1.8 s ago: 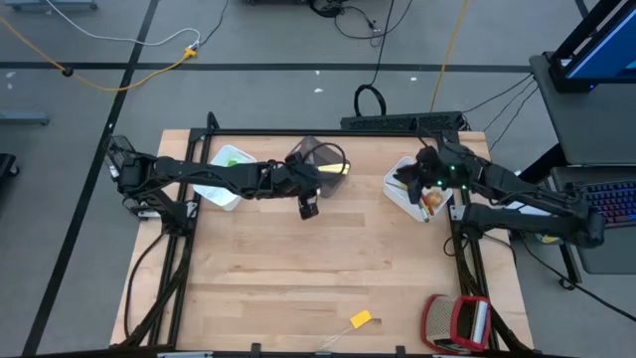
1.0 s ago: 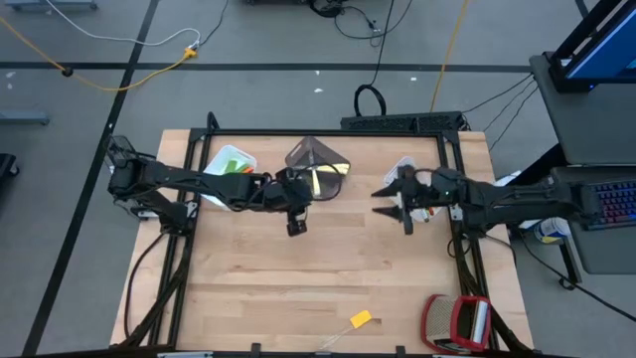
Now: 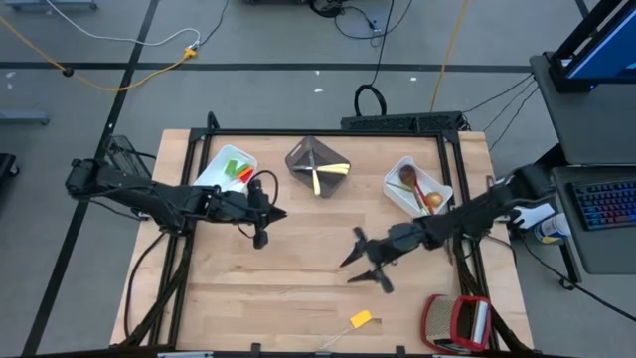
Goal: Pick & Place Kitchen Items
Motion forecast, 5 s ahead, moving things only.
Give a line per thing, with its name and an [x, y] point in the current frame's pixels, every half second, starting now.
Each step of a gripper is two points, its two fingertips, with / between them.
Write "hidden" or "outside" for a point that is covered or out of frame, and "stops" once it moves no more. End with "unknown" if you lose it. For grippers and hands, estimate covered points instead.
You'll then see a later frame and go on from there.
yellow spatula with clear handle: [345, 330] [345, 330] [345, 330] [345, 331] [341, 327] [336, 317] [328, 274] [321, 236] [317, 220] [315, 215] [315, 213]
robot's left gripper: [287, 213]/[287, 215] [286, 215]/[287, 217] [285, 216]/[285, 218] [284, 216]/[285, 218] [285, 216]/[285, 218] [285, 216]/[285, 218] [286, 215]/[287, 218] [289, 204]/[289, 206] [301, 206]/[301, 214] [304, 205]/[304, 217] [306, 209]/[306, 212]
robot's right gripper: [349, 282]/[342, 268] [339, 305]/[331, 292] [349, 320]/[341, 306] [366, 326]/[359, 311] [373, 315]/[368, 302] [368, 305]/[367, 302] [349, 273]/[349, 272] [340, 237]/[340, 236] [338, 222]/[338, 221] [336, 219]/[336, 217] [336, 217]/[336, 216]

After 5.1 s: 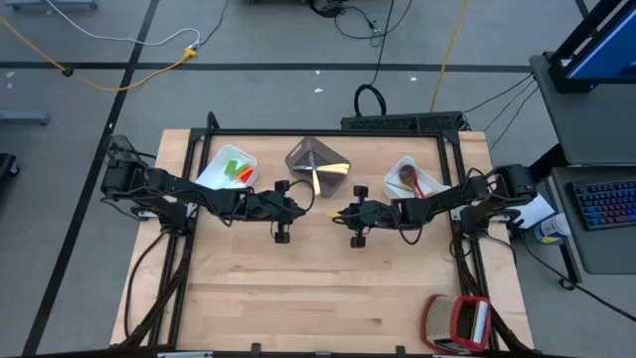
yellow spatula with clear handle: [315, 213] [314, 211] [302, 210] [266, 187] [238, 178] [223, 182] stops
robot's left gripper: [305, 211]/[305, 211] [304, 211]/[304, 212] [290, 212]/[290, 213] [259, 188]/[259, 188] [225, 179]/[226, 180] [215, 190]/[216, 190] [214, 183]/[219, 185] [217, 184]/[222, 186] [244, 183]/[244, 183] [242, 178]/[242, 178] [228, 172]/[229, 172]
robot's right gripper: [336, 216]/[336, 215] [335, 219]/[336, 210] [335, 220]/[336, 209] [334, 220]/[335, 208] [333, 219]/[335, 208] [333, 219]/[335, 208] [333, 216]/[335, 205] [333, 215]/[334, 205] [332, 205]/[332, 205] [346, 196]/[346, 196] [367, 191]/[367, 191]

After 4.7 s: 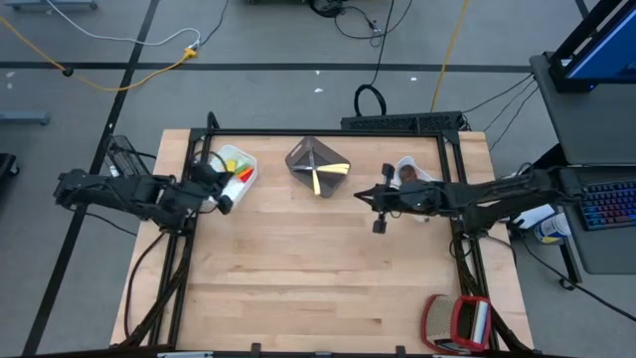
robot's left gripper: [235, 173]/[235, 173] [224, 169]/[224, 170] [233, 174]/[233, 174] [242, 179]/[242, 179] [247, 185]/[247, 185] [249, 190]/[250, 191] [251, 194]/[251, 195] [251, 195]/[252, 196] [253, 201]/[253, 202] [248, 203]/[248, 205] [246, 212]/[245, 214]
robot's right gripper: [354, 194]/[354, 194] [378, 189]/[378, 189] [396, 189]/[396, 189] [404, 195]/[404, 195] [404, 198]/[404, 198] [401, 207]/[401, 207] stops

